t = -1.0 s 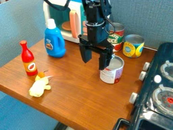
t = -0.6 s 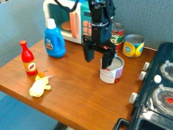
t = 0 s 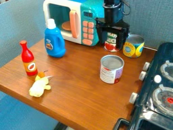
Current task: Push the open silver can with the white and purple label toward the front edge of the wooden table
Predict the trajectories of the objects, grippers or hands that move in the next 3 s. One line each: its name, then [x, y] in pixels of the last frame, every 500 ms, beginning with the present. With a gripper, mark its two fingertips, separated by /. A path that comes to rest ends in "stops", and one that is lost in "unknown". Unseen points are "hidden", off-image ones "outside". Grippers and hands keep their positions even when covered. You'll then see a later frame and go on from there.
open silver can with white and purple label: [112, 69] [112, 69] [111, 71] [106, 76] [96, 87] [93, 92] [93, 92]
black robot gripper: [102, 45]/[118, 50] [109, 44]/[125, 49] [109, 53]/[127, 58] [102, 68]/[119, 75] [94, 79]/[111, 86] [90, 75]/[107, 81] [86, 60]/[101, 66]

